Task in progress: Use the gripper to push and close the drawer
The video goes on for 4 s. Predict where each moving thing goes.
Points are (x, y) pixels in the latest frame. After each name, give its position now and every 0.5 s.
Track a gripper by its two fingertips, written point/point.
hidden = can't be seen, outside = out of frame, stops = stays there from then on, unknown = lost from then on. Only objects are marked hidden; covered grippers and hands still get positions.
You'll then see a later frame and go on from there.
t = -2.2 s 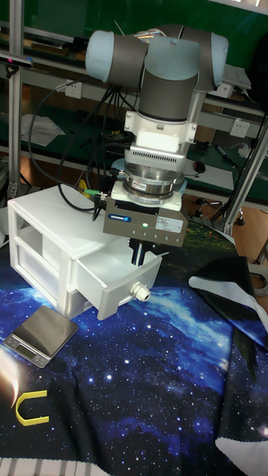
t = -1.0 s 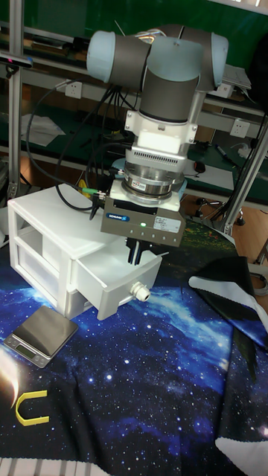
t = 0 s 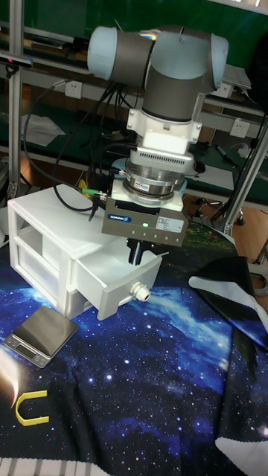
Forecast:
white plastic drawer with white knob: (106, 269) (106, 269) (106, 269) (103, 267) (96, 262) (90, 257) (84, 252) (76, 246) (69, 240)
black two-finger gripper: (131, 264)/(137, 265) (138, 279)/(145, 280) (145, 294)/(152, 296) (143, 299)/(150, 301) (128, 290)/(135, 291) (114, 280)/(120, 281) (106, 273)/(113, 274) (102, 264)/(109, 265) (98, 256)/(105, 257)

